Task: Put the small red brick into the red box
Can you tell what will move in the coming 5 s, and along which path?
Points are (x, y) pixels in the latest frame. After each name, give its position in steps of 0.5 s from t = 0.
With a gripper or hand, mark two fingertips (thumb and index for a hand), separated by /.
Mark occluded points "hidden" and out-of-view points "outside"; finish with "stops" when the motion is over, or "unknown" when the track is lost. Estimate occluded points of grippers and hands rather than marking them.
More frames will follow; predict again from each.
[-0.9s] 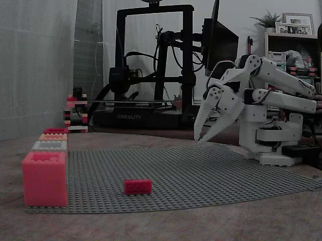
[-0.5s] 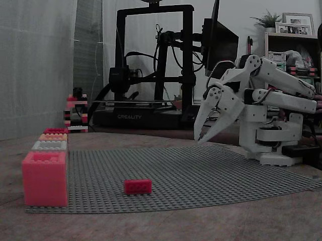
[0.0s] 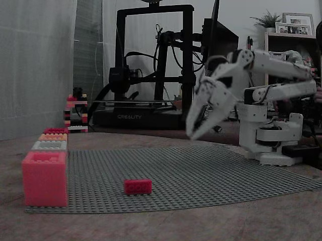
small red brick: (138, 187) (138, 187) (138, 187) (138, 187) (138, 187) (138, 186) (128, 177) (95, 132) (72, 105) (65, 111) (58, 124)
human hand: (316, 92)/(314, 87) (307, 80)/(308, 75) (303, 79)/(303, 75) (299, 78)/(297, 74) (297, 78)/(295, 75) (296, 79)/(294, 75) (297, 78)/(295, 74) (296, 78)/(294, 74) (292, 77)/(290, 78) (290, 76)/(287, 80) (288, 77)/(285, 81)
gripper: (189, 137)/(189, 137) (153, 107)/(153, 107) (142, 141)/(140, 140) (142, 165)/(141, 165) (144, 175)/(143, 176) (141, 185)/(140, 186) (140, 186)/(139, 186) (98, 126)/(95, 123) (67, 104)/(65, 101) (66, 114)/(64, 111) (60, 120)/(58, 117)

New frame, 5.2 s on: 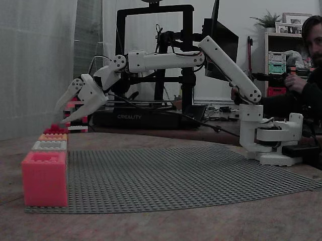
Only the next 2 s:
human hand: (288, 77)/(285, 81) (300, 77)/(297, 80) (310, 81)/(307, 82) (316, 97)/(313, 94) outside
gripper: (59, 122)/(56, 117) (61, 112)/(61, 112) (119, 97)/(119, 97) (189, 138)/(189, 138) (198, 142)/(198, 142)

